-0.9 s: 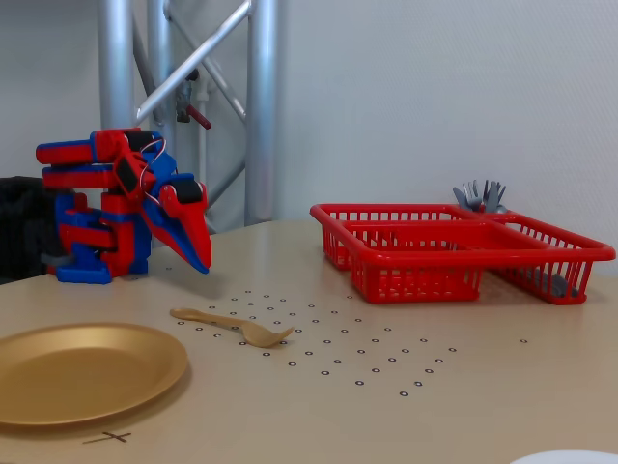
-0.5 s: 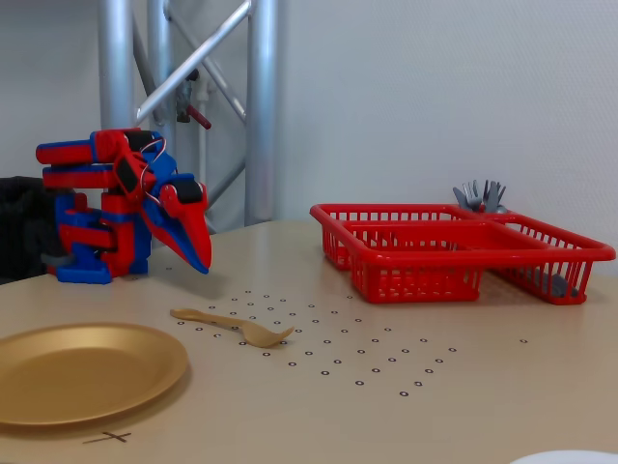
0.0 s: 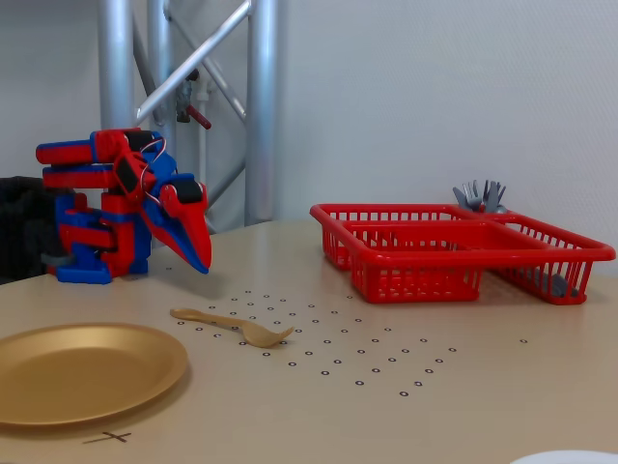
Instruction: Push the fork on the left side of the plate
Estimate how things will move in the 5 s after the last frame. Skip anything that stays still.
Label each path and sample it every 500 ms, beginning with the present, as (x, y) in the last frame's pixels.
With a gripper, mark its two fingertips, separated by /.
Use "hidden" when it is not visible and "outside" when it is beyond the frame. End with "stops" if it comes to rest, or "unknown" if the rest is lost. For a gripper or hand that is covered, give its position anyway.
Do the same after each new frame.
tan plastic fork: (236, 326) (236, 326) (236, 326) (236, 326) (236, 326) (236, 326) (236, 326) (236, 326) (231, 328) (220, 333) (210, 338)
gripper: (209, 279)/(209, 279) (209, 279)/(209, 279) (209, 279)/(209, 279) (219, 273)/(219, 273) (246, 282)/(246, 282) (252, 310)/(252, 310) (250, 317)/(250, 317) (244, 320)/(244, 320) (242, 326)/(242, 326) (230, 331)/(230, 331) (222, 335)/(222, 335)

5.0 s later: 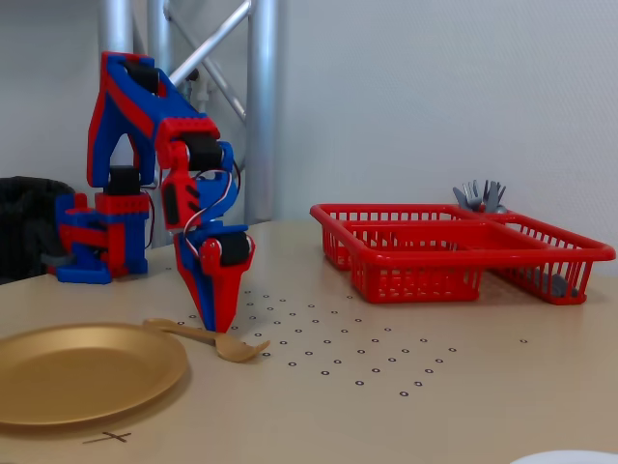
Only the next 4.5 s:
tan plastic fork: (210, 338) (201, 345) stops
gripper: (222, 335)/(222, 335) (213, 343)/(213, 343) (214, 344)/(214, 344) (255, 242)/(255, 242) (220, 234)/(220, 234) (213, 265)/(213, 265) (223, 264)/(223, 264) (222, 271)/(222, 271) (218, 275)/(218, 275) (218, 275)/(218, 275)

